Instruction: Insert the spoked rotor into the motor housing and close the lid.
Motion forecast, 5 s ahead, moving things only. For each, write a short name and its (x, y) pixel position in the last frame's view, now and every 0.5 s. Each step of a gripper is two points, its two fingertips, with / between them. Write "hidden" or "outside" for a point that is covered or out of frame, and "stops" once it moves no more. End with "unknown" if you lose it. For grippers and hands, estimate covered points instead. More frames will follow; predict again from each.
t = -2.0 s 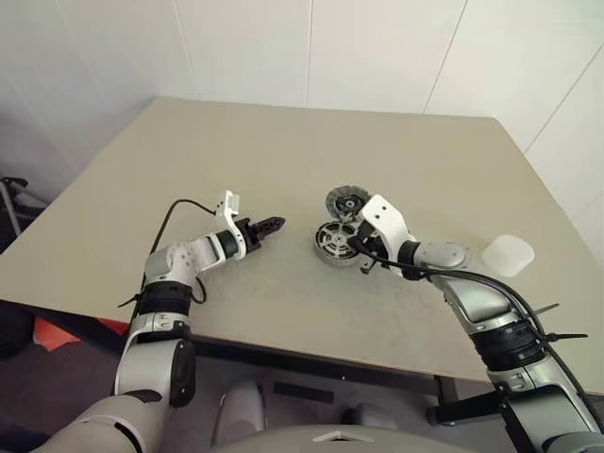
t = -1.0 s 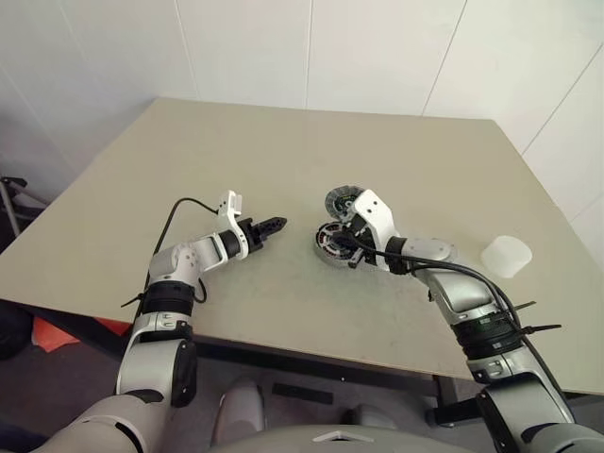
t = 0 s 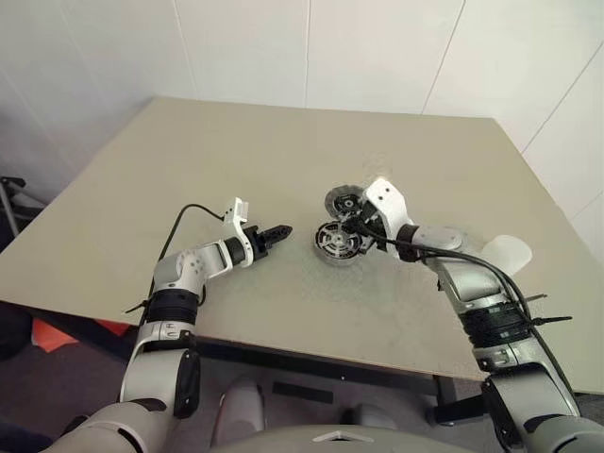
round gray motor housing: (336, 244) (336, 244) (336, 244) (336, 244) (336, 244) (336, 244) (336, 244) (334, 242) (331, 239) (331, 234) (333, 210)
spoked metal rotor: (337, 240) (335, 240) (334, 240) (334, 240) (334, 240) (334, 240) (334, 240) (333, 238) (331, 235) (332, 230) (337, 208)
round gray motor lid: (348, 204) (346, 203) (344, 203) (344, 203) (344, 203) (344, 203) (344, 203) (345, 202) (345, 202) (349, 201) (370, 202)
left gripper: (293, 228)/(290, 232) (291, 228)/(288, 232) (289, 227)/(287, 231) (288, 219)/(285, 224) (286, 212)/(283, 217) (287, 214)/(283, 219) (285, 218)/(282, 222) (284, 218)/(281, 222) (282, 217)/(280, 222) (282, 217)/(279, 222) (277, 216)/(276, 221)
right gripper: (341, 226)/(343, 223) (340, 227)/(343, 224) (337, 222)/(339, 216) (335, 249)/(336, 225) (334, 275)/(333, 234) (336, 275)/(335, 232) (339, 274)/(338, 230) (338, 268)/(338, 229) (337, 261)/(337, 226) (332, 250)/(338, 222) (333, 227)/(338, 208)

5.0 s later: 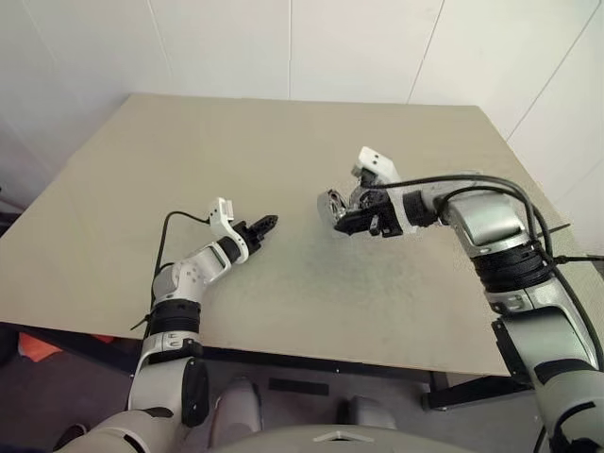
round gray motor housing: (333, 210) (325, 229) (317, 238) (311, 243) stops
spoked metal rotor: (337, 208) (329, 228) (320, 234) (311, 240) (311, 240) (310, 240) (308, 240) (308, 240) hidden hidden hidden
round gray motor lid: (370, 202) (366, 240) (361, 237) (347, 222) (347, 219) (340, 217) (329, 218) (313, 229) (308, 241) stops
left gripper: (277, 216)/(276, 221) (258, 215)/(256, 220) (231, 208)/(229, 213) (243, 213)/(241, 218) (236, 205)/(234, 210) (246, 197)/(244, 201) (254, 188)/(252, 192) (256, 185)/(254, 190) (258, 193)/(258, 196) (264, 209)/(269, 213) (260, 215)/(270, 223)
right gripper: (333, 227)/(338, 208) (318, 235)/(324, 224) (302, 237)/(311, 226) (303, 233)/(307, 220) (281, 193)/(285, 196) (299, 189)/(303, 191) (321, 204)/(325, 203) (308, 222)/(312, 219) (304, 228)/(307, 225) (307, 227)/(316, 215) (293, 238)/(312, 212)

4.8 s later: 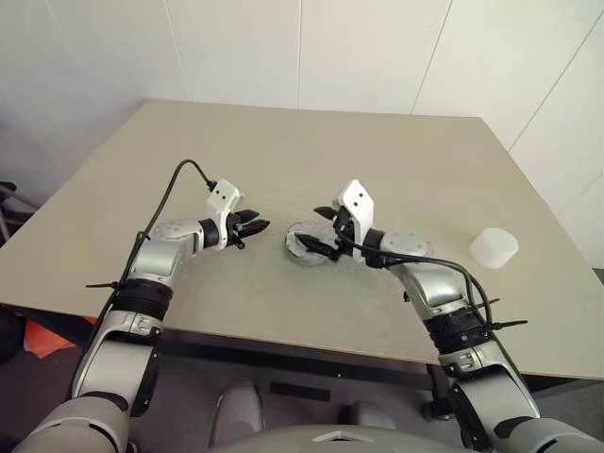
left gripper: (261, 214)/(271, 222) (260, 215)/(270, 224) (260, 216)/(270, 224) (261, 216)/(271, 224) (258, 215)/(268, 223) (264, 218)/(275, 224) (288, 217)/(294, 220) (293, 226)/(297, 228) (295, 234)/(298, 237) stops
right gripper: (293, 234)/(312, 210) (293, 243)/(311, 216) (291, 246)/(308, 220) (293, 244)/(311, 218) (293, 244)/(308, 220) (293, 243)/(307, 221) (292, 245)/(307, 222) (293, 245)/(308, 223) (297, 248)/(314, 226) (306, 244)/(324, 214) (322, 246)/(333, 231)

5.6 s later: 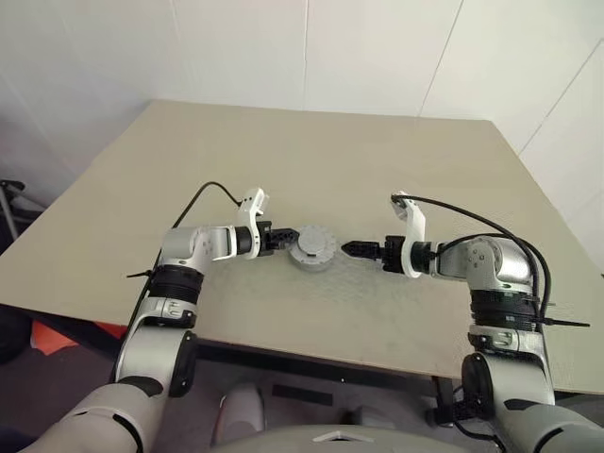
round gray motor housing: (311, 250) (309, 249) (307, 245) (304, 240) (293, 193) (286, 185) (283, 188) (282, 189) (283, 190) (281, 197) (240, 207)
round gray motor lid: (312, 245) (309, 243) (307, 239) (305, 234) (293, 188) (286, 179) (283, 181) (282, 182) (283, 184) (281, 191) (240, 202)
left gripper: (297, 233)/(300, 236) (294, 231)/(297, 234) (290, 229)/(293, 232) (287, 224)/(289, 227) (245, 196)/(243, 201) (249, 184)/(246, 196) (267, 174)/(264, 196) (274, 169)/(271, 195) (278, 174)/(274, 195) (274, 181)/(271, 200) (233, 192)/(233, 210)
right gripper: (341, 247)/(344, 250) (311, 236)/(324, 251) (301, 232)/(315, 248) (301, 225)/(314, 243) (293, 178)/(301, 199) (287, 168)/(295, 190) (284, 171)/(293, 192) (281, 172)/(292, 193) (282, 174)/(292, 195) (290, 169)/(303, 194) (301, 169)/(316, 195)

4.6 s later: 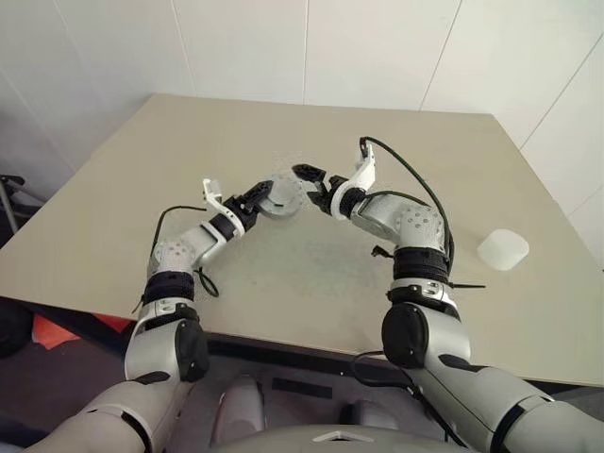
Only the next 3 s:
round gray motor housing: (280, 198) (229, 210) (229, 209) (228, 209) (222, 210) stops
round gray motor lid: (280, 193) (229, 205) (228, 204) (227, 204) (222, 206) stops
left gripper: (273, 182)/(270, 201) (223, 194)/(224, 212) (229, 177)/(240, 192) (236, 160)/(257, 172) (262, 181)/(286, 195) (277, 197)/(299, 215) (291, 212)/(312, 234)
right gripper: (292, 168)/(306, 193) (304, 170)/(319, 195) (325, 171)/(345, 181) (346, 171)/(371, 166) (371, 199)/(398, 181) (374, 210)/(400, 192) (377, 222)/(402, 202)

